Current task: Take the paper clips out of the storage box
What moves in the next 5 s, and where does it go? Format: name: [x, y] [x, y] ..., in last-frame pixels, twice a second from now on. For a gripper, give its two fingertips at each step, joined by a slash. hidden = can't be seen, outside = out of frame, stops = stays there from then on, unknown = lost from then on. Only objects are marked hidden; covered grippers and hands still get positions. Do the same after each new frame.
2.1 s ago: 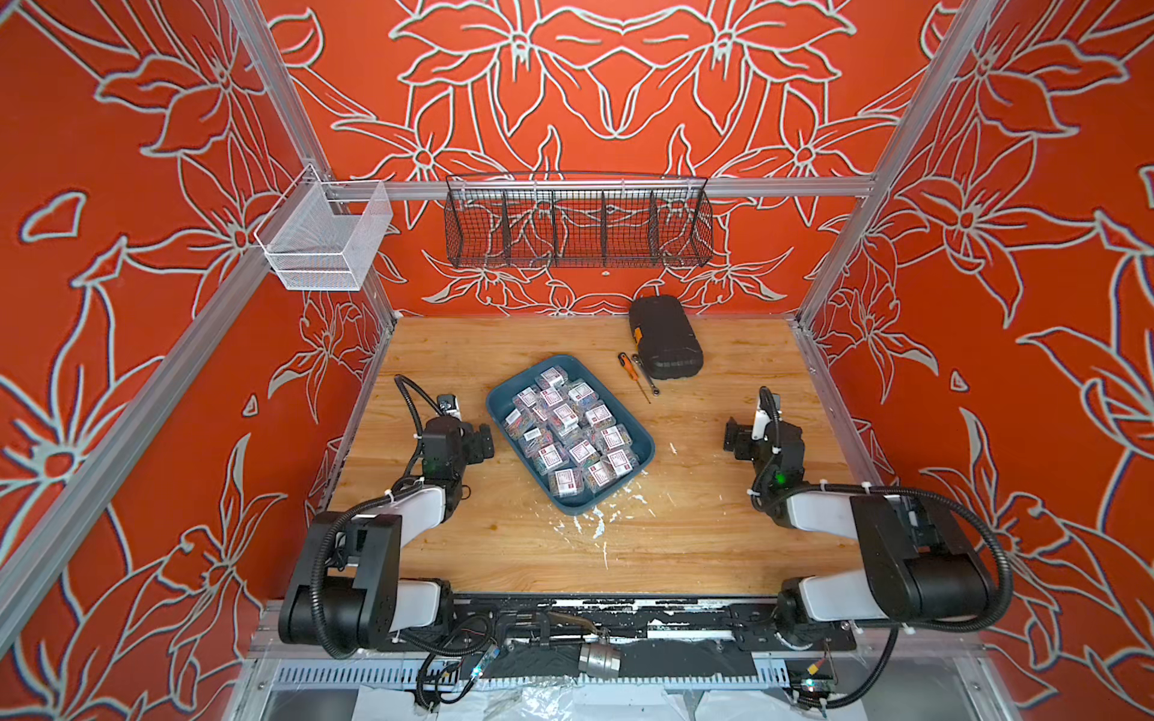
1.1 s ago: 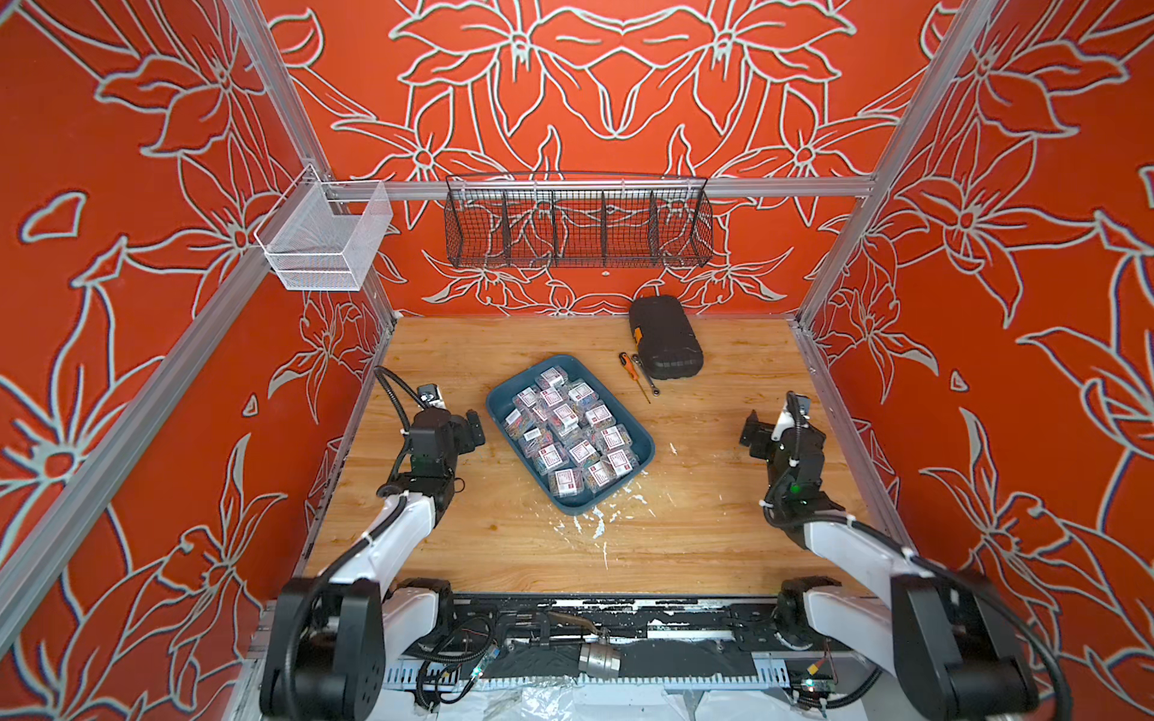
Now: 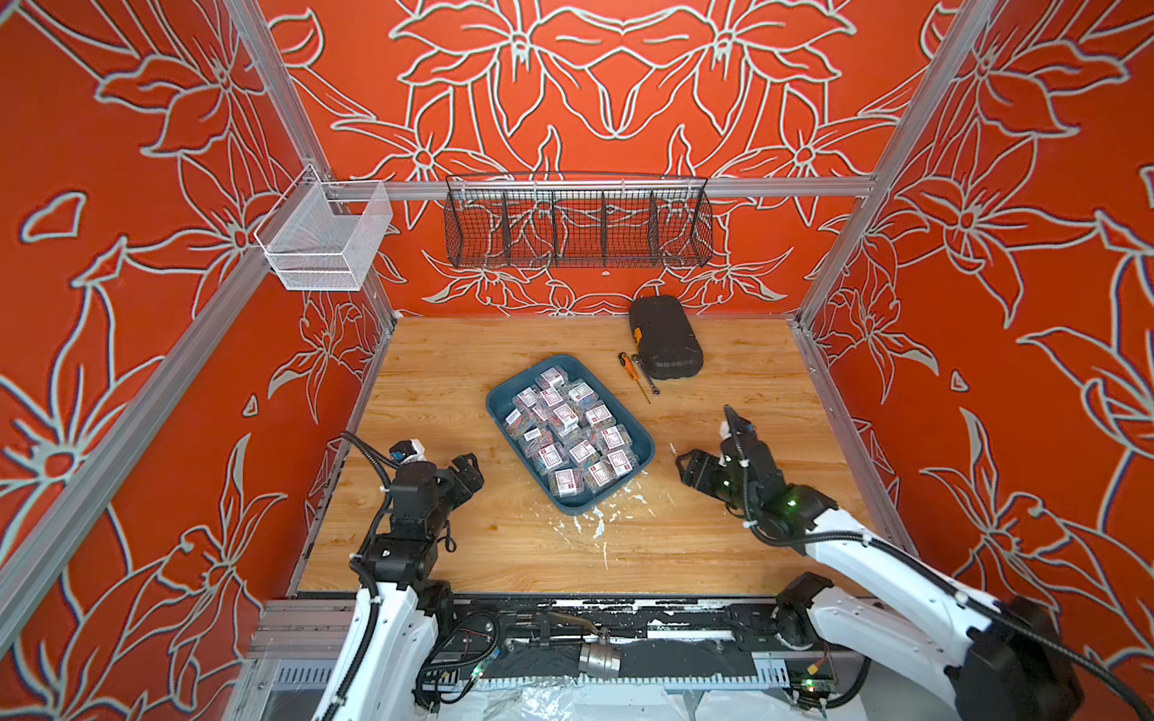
blue storage tray: [570, 433] [565, 431] [559, 430] [544, 433] [545, 433] [563, 416] [569, 411] stops
clear paper clip box: [577, 431] [572, 430] [568, 429] [553, 431] [553, 428] [570, 409] [575, 404] stops
clear paper clip box: [559, 389] [555, 389] [551, 388] [527, 396] [514, 404] [526, 395] [528, 393] [531, 393] [534, 393] [534, 393] hidden
clear paper clip box: [613, 438] [610, 436] [607, 434] [593, 427] [591, 412] [618, 396] [622, 391] stops
clear paper clip box: [597, 415] [593, 412] [589, 410] [572, 408] [564, 404] [598, 390] [600, 384] stops
left gripper: [456, 458]/[474, 454] [458, 456]/[476, 454] [461, 455]/[477, 454] [463, 454]/[478, 455] [463, 453]/[478, 454] [463, 451]/[479, 453] [463, 451]/[480, 452] [465, 450]/[483, 451] [474, 444]/[492, 446] [509, 421]/[528, 424] [558, 396]/[569, 414]
right gripper: [678, 458]/[696, 451] [640, 464]/[654, 456] [603, 470]/[612, 461] [593, 456]/[602, 449] [615, 431]/[624, 427] [632, 409]/[641, 405] [638, 399]/[647, 395] [651, 392]/[664, 382] [661, 390]/[678, 377] [659, 412]/[681, 408] [670, 412]/[693, 413]

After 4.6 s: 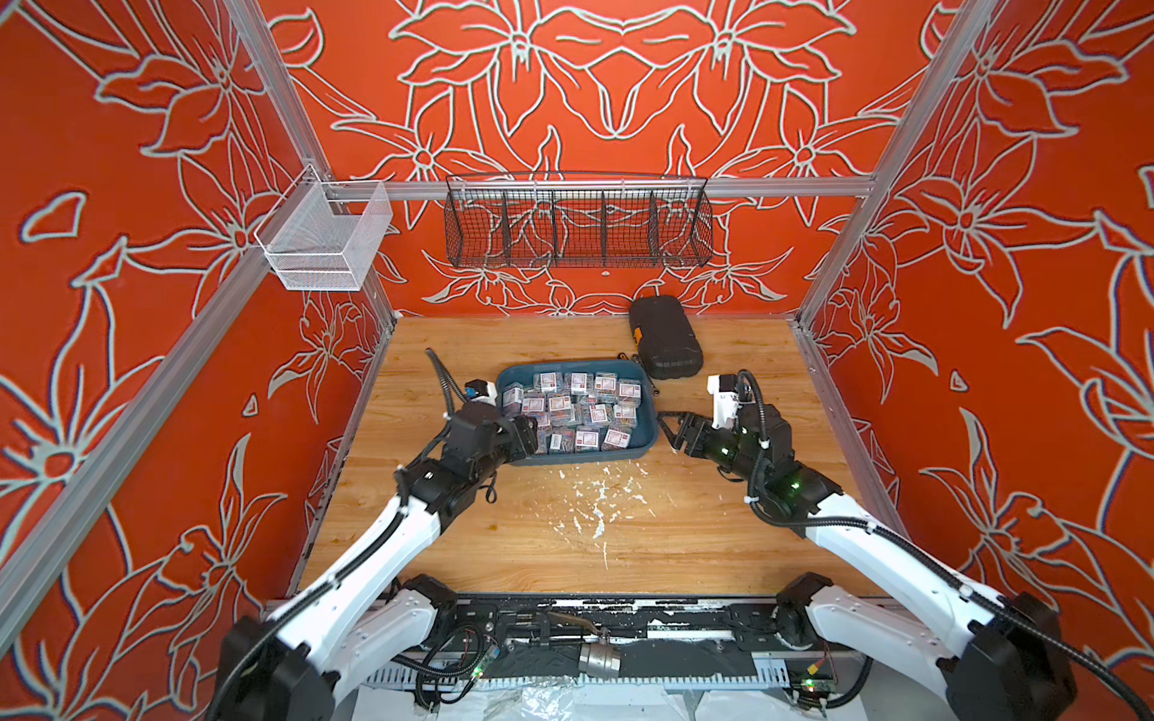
clear paper clip box: [581, 404] [581, 404] [581, 404] [581, 404] [576, 402] [545, 415] hidden hidden hidden hidden hidden
left gripper: [516, 416]/[536, 420] [568, 391]/[577, 413] [577, 393]/[582, 415] [579, 393]/[584, 413] [574, 391]/[579, 413] [538, 406]/[548, 425] [531, 486]/[545, 505] [562, 483]/[576, 500] [597, 470]/[611, 485] stops
right gripper: [658, 416]/[682, 415] [673, 411]/[696, 413] [671, 413]/[694, 413] [680, 410]/[702, 407] [710, 408]/[726, 402] [729, 423]/[740, 409] stops

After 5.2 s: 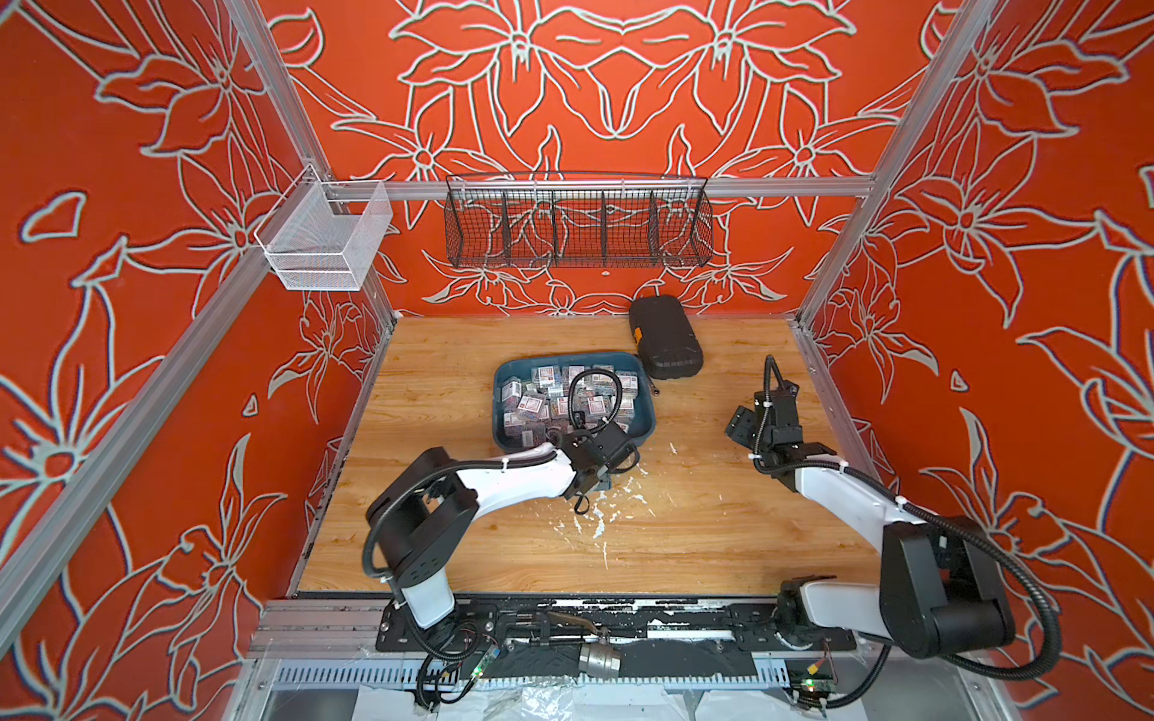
left gripper: [590, 469]/[609, 483] [560, 441]/[586, 451] [534, 410]/[556, 420] [526, 404]/[548, 412] [526, 400]/[546, 404] [525, 395]/[545, 397] [528, 394]/[548, 394] [536, 396]/[557, 396] [535, 397]/[555, 397] [528, 397]/[548, 398] [515, 422]/[534, 429]

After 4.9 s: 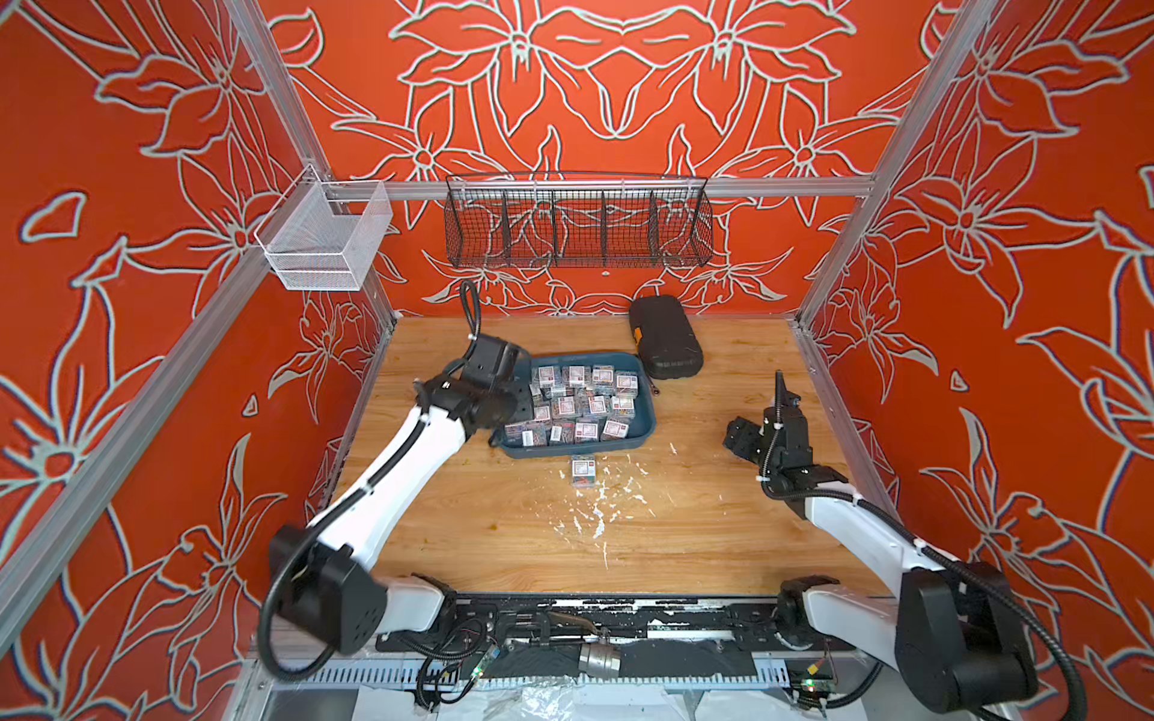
left gripper: [512, 400]/[532, 406] [527, 488]/[543, 500] [546, 488]/[563, 497] [557, 473]/[577, 478] [554, 470]/[578, 473] [548, 468]/[576, 472] [538, 448]/[565, 456] [529, 400]/[551, 417] [519, 401]/[540, 417] [505, 434]/[523, 446] [493, 443]/[509, 451]
right gripper: [728, 429]/[739, 418] [728, 429]/[739, 418] [724, 429]/[735, 418] [723, 429]/[734, 418] [723, 429]/[734, 418] [711, 427]/[724, 418] [667, 414]/[681, 403] [616, 390]/[622, 369] stops

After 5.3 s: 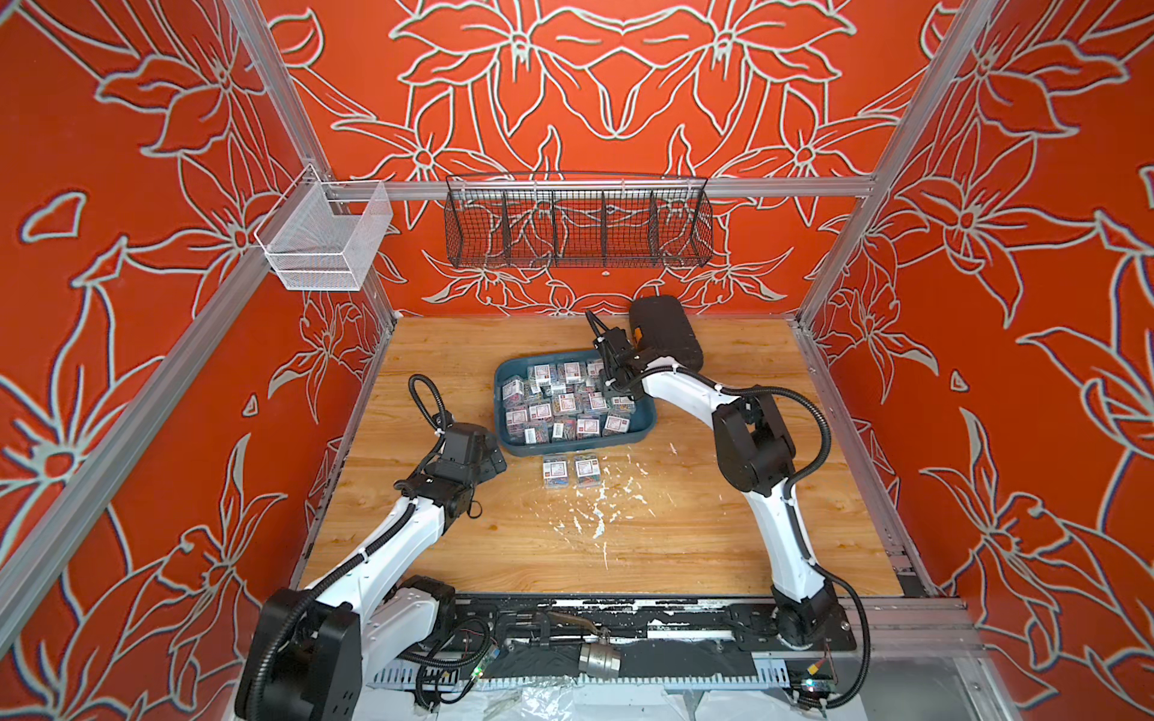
clear paper clip box: hidden hidden hidden [653, 408] hidden hidden hidden hidden hidden hidden [604, 469]
left gripper: [485, 449]/[501, 454] [484, 445]/[500, 451] [483, 443]/[499, 449] [480, 445]/[496, 449] [475, 448]/[492, 448] [469, 451]/[486, 447] [461, 459]/[479, 451] stops
right gripper: [609, 386]/[620, 370] [614, 387]/[625, 372] [622, 395]/[634, 381] [645, 418]/[663, 409] [646, 458]/[664, 449] [636, 500]/[649, 489] [607, 507]/[619, 492] [586, 494]/[600, 479] [588, 487]/[603, 472] [599, 484]/[615, 469] [600, 485]/[617, 470]

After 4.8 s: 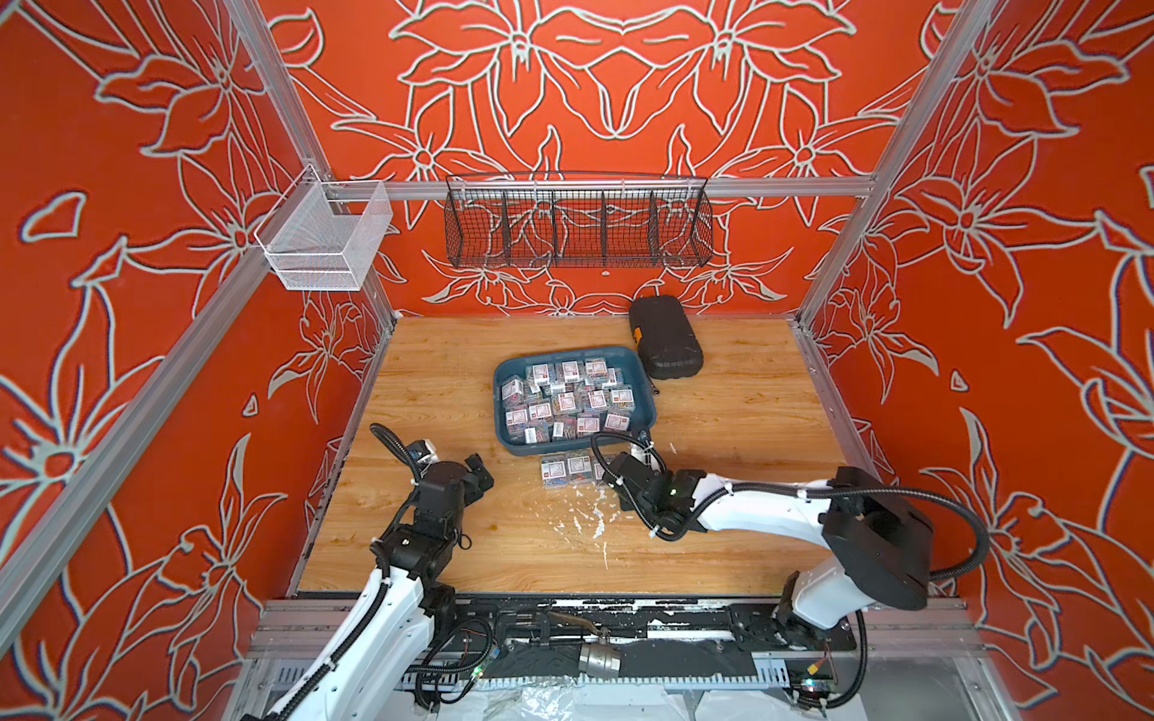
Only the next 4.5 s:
right gripper: [608, 485]/[622, 470] [597, 482]/[614, 467] [604, 475]/[618, 460] [622, 451]/[636, 437] [630, 413]/[647, 401] [597, 374]/[613, 360] [590, 379]/[606, 366] [585, 376]/[604, 367] [587, 371]/[607, 365] [599, 362]/[618, 357]

